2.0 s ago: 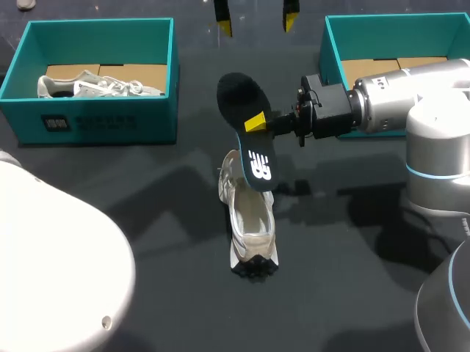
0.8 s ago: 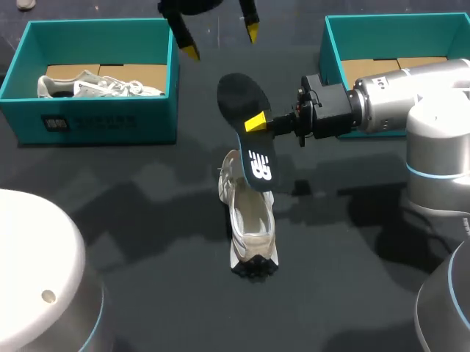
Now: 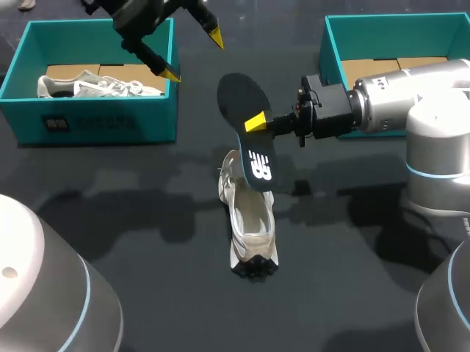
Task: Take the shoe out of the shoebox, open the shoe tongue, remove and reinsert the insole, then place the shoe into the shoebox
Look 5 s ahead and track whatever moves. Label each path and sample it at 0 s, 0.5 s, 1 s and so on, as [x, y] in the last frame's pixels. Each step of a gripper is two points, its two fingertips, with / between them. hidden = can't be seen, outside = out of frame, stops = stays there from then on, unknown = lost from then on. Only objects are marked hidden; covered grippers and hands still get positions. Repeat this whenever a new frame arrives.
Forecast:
black insole with blue underside: [248, 131] [248, 131] [248, 131] [248, 131] [249, 134] [246, 142] [244, 141] [242, 141] [239, 141] [236, 142] [234, 143]
robot's left gripper: [219, 48]/[181, 78] [198, 62]/[166, 96] [206, 86]/[181, 118] [214, 96]/[196, 129] [227, 101]/[216, 135] [238, 112]/[234, 128] [241, 119]/[239, 130] [245, 123]/[244, 129] [247, 125]/[247, 127] [246, 126]/[245, 128] [239, 127]/[238, 129]
robot's right gripper: [245, 129]/[245, 131] [244, 129]/[245, 131] [244, 129]/[245, 131] [244, 129]/[245, 131] [244, 132]/[244, 133] [240, 139]/[241, 141] [239, 138]/[239, 140] [236, 138]/[236, 139] [235, 138]/[235, 140] [253, 133]/[254, 147] [280, 133]/[283, 149]

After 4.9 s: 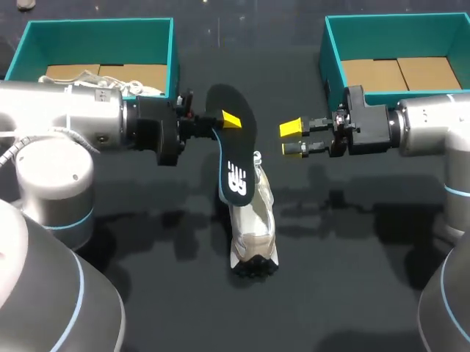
black insole with blue underside: [234, 142] [231, 146] [228, 150] [231, 157] [235, 164] [247, 180] [250, 195] [254, 200] [256, 201] stops
robot's left gripper: [239, 126]/[238, 128] [244, 137]/[244, 140] [234, 136]/[234, 138] [243, 153]/[243, 156] [241, 167]/[241, 170] [253, 193]/[253, 195] [256, 202]/[255, 205] [264, 205]/[264, 208] [266, 207]/[266, 210] stops
robot's right gripper: [279, 133]/[281, 149] [287, 144]/[292, 148] [299, 159]/[306, 154] [310, 185]/[319, 168] [319, 200]/[330, 176] [322, 237]/[329, 203] [313, 241]/[319, 207] [301, 244]/[305, 211] [285, 246]/[288, 211] [283, 246]/[282, 211] [282, 245]/[280, 210]

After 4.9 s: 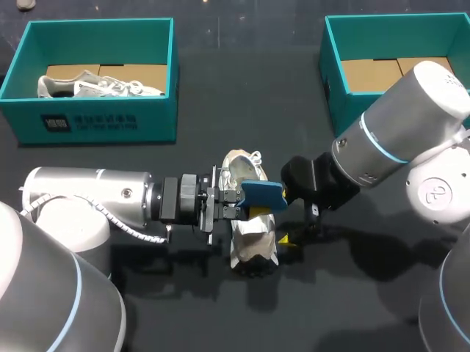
black insole with blue underside: [258, 201] [258, 203] [255, 205] [251, 208] [257, 208] [257, 208] [256, 209] [253, 210] stops
robot's left gripper: [269, 207]/[269, 209] [268, 207]/[268, 210] [263, 210]/[263, 213] [260, 216]/[260, 219] [269, 215]/[268, 218] [268, 215]/[268, 217] [266, 213]/[266, 216] [264, 211]/[264, 214] [259, 212]/[259, 214] stops

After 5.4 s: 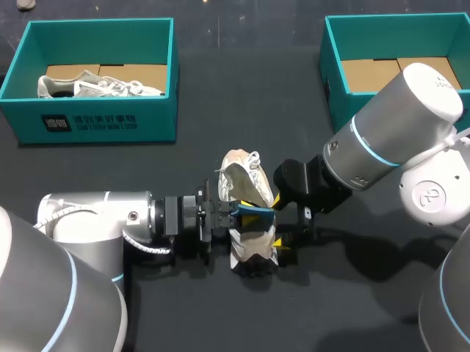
robot's left gripper: [258, 213]/[258, 216] [261, 203]/[262, 219] [264, 208]/[264, 216] [259, 214]/[259, 216] [261, 212]/[261, 214] [263, 206]/[264, 218] [259, 216]/[259, 218] [259, 214]/[259, 216] [260, 212]/[260, 216] [255, 213]/[255, 215] [259, 204]/[260, 218]

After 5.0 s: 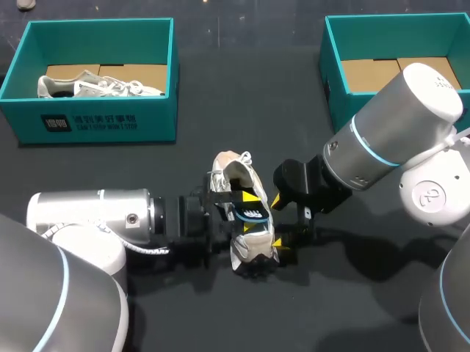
robot's left gripper: [259, 204]/[260, 218] [254, 216]/[254, 219] [259, 213]/[259, 215] [253, 203]/[255, 219] [253, 218]/[253, 221] [258, 216]/[258, 219] [254, 204]/[253, 223] [253, 205]/[250, 224] [241, 201]/[234, 220] [216, 181]/[207, 199] [200, 170]/[190, 184]
robot's right gripper: [276, 248]/[274, 213] [276, 248]/[274, 213] [276, 248]/[274, 213] [276, 248]/[274, 213] [276, 248]/[274, 213] [276, 248]/[275, 213] [276, 248]/[274, 213] [293, 244]/[292, 211] [321, 240]/[315, 206] [330, 240]/[326, 207] [360, 245]/[358, 210]

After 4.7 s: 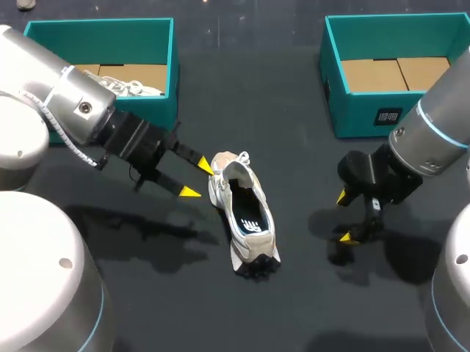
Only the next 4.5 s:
robot's left gripper: [210, 178]/[200, 195] [196, 166]/[187, 176] [186, 164]/[186, 164] [214, 179]/[214, 179] [225, 187]/[225, 187] [245, 209]/[245, 209] [240, 219]/[240, 219] [243, 230]/[243, 230] [252, 233]/[252, 233] [248, 246]/[248, 246]
robot's right gripper: [343, 243]/[340, 209] [364, 247]/[361, 211] stops

